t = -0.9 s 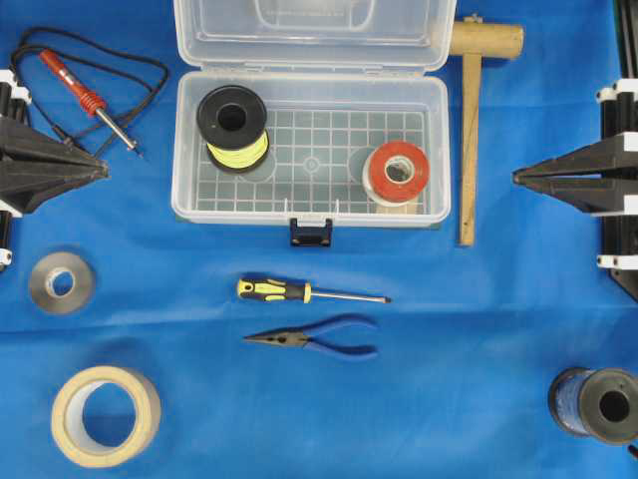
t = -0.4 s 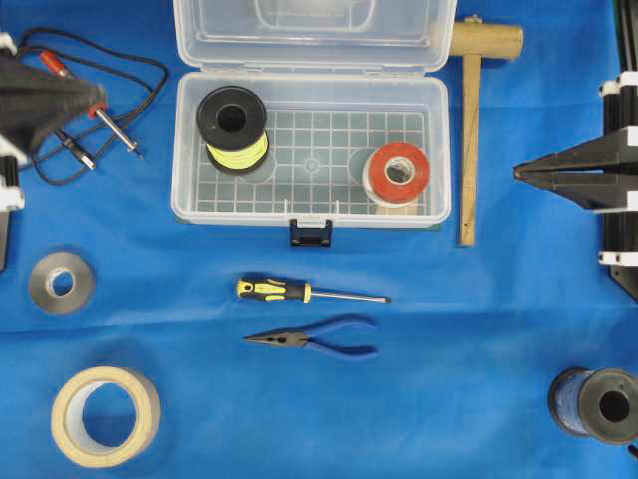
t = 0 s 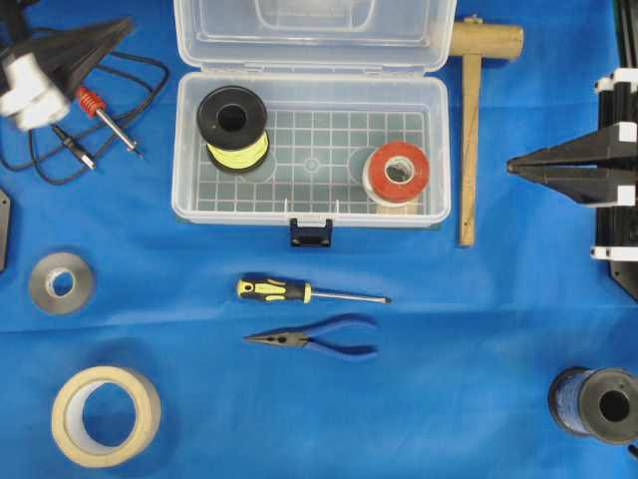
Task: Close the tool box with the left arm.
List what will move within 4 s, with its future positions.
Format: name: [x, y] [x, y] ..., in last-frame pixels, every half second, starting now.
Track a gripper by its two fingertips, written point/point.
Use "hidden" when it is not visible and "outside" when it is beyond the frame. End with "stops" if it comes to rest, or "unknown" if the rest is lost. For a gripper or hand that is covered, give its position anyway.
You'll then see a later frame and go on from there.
clear plastic tool box: [313, 112] [313, 112] [313, 112] [313, 112] [314, 112] [319, 120] [313, 138] stops
robot's left gripper: outside/[130, 21] outside outside outside outside/[283, 10] [251, 105]/[258, 183] [222, 202]/[219, 283] [141, 134]/[126, 231] [81, 152]/[69, 235]
robot's right gripper: [554, 143]/[554, 129] [548, 144]/[547, 130] [536, 150]/[536, 137] [532, 153]/[531, 139] [532, 153]/[531, 140] [532, 153]/[531, 140] [532, 153]/[531, 140] [533, 152]/[533, 139] [537, 151]/[537, 137]

